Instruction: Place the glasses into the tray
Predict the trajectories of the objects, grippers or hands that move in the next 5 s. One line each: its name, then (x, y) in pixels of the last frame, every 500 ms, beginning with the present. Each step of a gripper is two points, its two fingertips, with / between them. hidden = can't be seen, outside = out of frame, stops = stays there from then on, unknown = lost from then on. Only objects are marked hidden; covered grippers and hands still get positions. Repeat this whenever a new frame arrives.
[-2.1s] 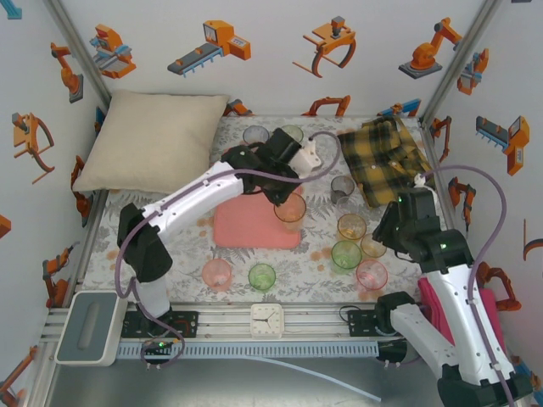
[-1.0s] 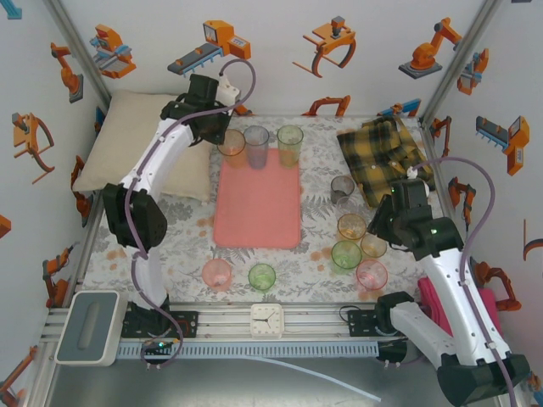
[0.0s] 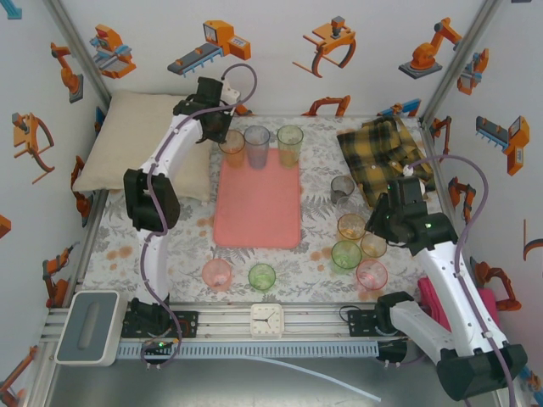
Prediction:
robot's left gripper: (226, 128)/(228, 129) (222, 129)/(224, 130) (220, 128)/(227, 131) (215, 126)/(231, 132) (207, 115)/(228, 122) (190, 121)/(215, 131) (188, 187)/(210, 206) (191, 194)/(213, 212) (194, 202)/(215, 217) stops
robot's right gripper: (377, 214)/(389, 219) (376, 213)/(388, 219) (375, 214)/(387, 219) (375, 214)/(387, 219) (374, 212)/(386, 218) (374, 207)/(386, 212) (367, 203)/(379, 208) (349, 198)/(360, 201) (327, 203)/(339, 204) (342, 191)/(354, 192) (356, 179)/(368, 183)

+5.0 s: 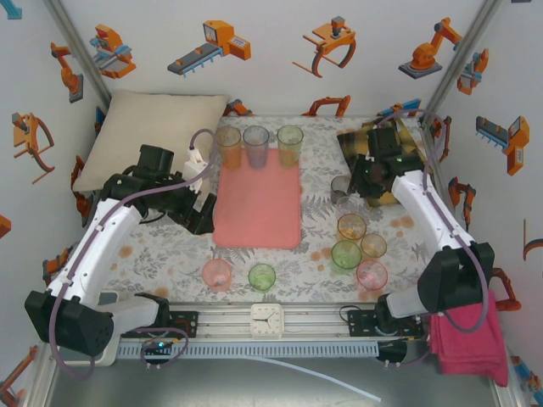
small smoky gray glass: (342, 190) (342, 190) (342, 190) (342, 190) (341, 188) (340, 185) (339, 182) (338, 179) (319, 175) (303, 173) (296, 173)
robot's right gripper: (356, 180)/(367, 183) (358, 170)/(369, 173) (353, 173)/(363, 175) (352, 177)/(360, 178) (354, 175)/(358, 176) (355, 175)/(357, 175) (356, 173)/(357, 174) (354, 169)/(355, 169) (334, 163)/(336, 163) (318, 158)/(319, 158) (308, 159)/(309, 159)

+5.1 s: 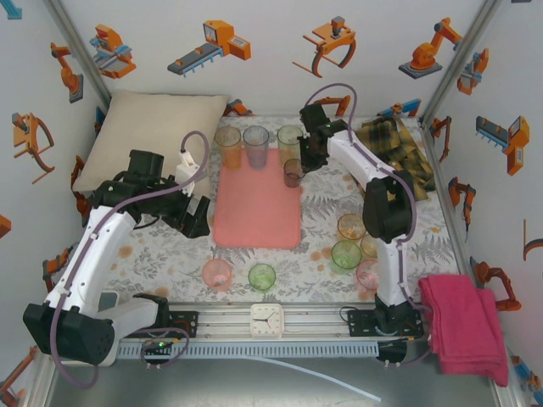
robot's left gripper: (191, 203)/(210, 219) (191, 204)/(210, 219) (191, 204)/(210, 219) (191, 204)/(210, 219) (189, 204)/(209, 220) (192, 216)/(209, 234) (199, 228)/(213, 248) (203, 235)/(215, 255) (211, 239)/(221, 258) (217, 242)/(225, 255) (218, 244)/(223, 252)
robot's right gripper: (307, 159)/(309, 159) (302, 162)/(305, 162) (299, 159)/(304, 159) (297, 162)/(305, 161) (296, 156)/(306, 156) (308, 153)/(319, 152) (290, 202)/(300, 199) (294, 205)/(304, 203) (300, 204)/(311, 203) (306, 204)/(317, 204) (310, 206)/(320, 205)

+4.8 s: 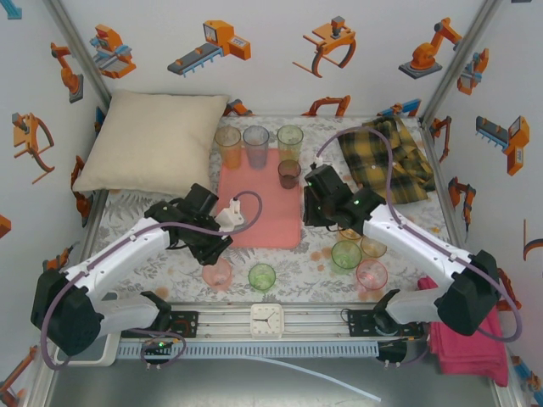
translucent pink glass: (217, 274) (218, 271) (216, 269) (216, 267) (221, 249) (235, 211) (248, 190) (254, 184) stops
robot's left gripper: (218, 243)/(224, 253) (219, 245)/(223, 252) (219, 246)/(221, 249) (219, 243)/(221, 246) (221, 232)/(223, 235) (232, 192)/(234, 194) (247, 172)/(249, 174) (255, 163)/(257, 165) (256, 161)/(258, 162) stops

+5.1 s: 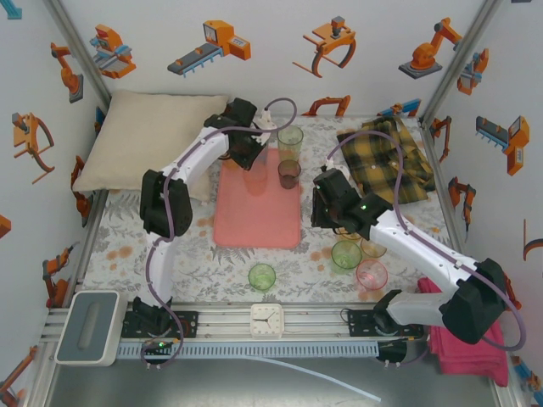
robot's left gripper: (255, 157)/(259, 160) (257, 154)/(259, 156) (256, 153)/(260, 158) (254, 152)/(261, 158) (250, 144)/(259, 153) (226, 144)/(242, 160) (187, 160)/(210, 175) (188, 168)/(211, 182) stops
robot's right gripper: (317, 205)/(328, 206) (317, 206)/(328, 206) (317, 206)/(328, 206) (316, 205)/(327, 205) (314, 206)/(326, 206) (297, 206)/(308, 205) (274, 236)/(286, 231) (265, 256)/(276, 251) (266, 259)/(276, 254) (266, 257)/(272, 253) (268, 254)/(271, 252)

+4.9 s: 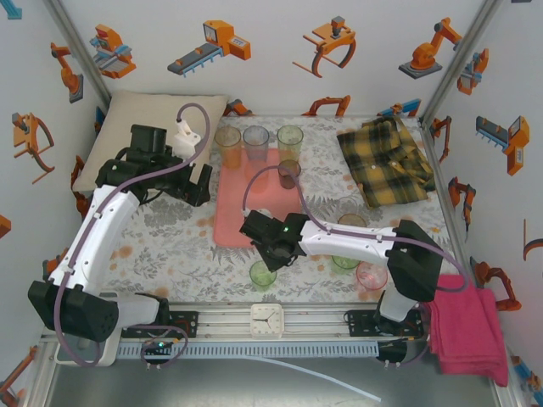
small green glass: (263, 276) (259, 270) (247, 254) (238, 231) (233, 201) (229, 187) (229, 180) stops
robot's left gripper: (186, 171)/(210, 184) (181, 170)/(205, 183) (173, 171)/(198, 183) (150, 168)/(178, 175) (152, 169)/(180, 175) (153, 169)/(181, 175) stops
robot's right gripper: (268, 255)/(272, 253) (266, 250)/(267, 249) (258, 242)/(260, 241) (242, 214)/(243, 213) (242, 181)/(243, 180) (236, 171)/(238, 170) (237, 162)/(239, 161) stops

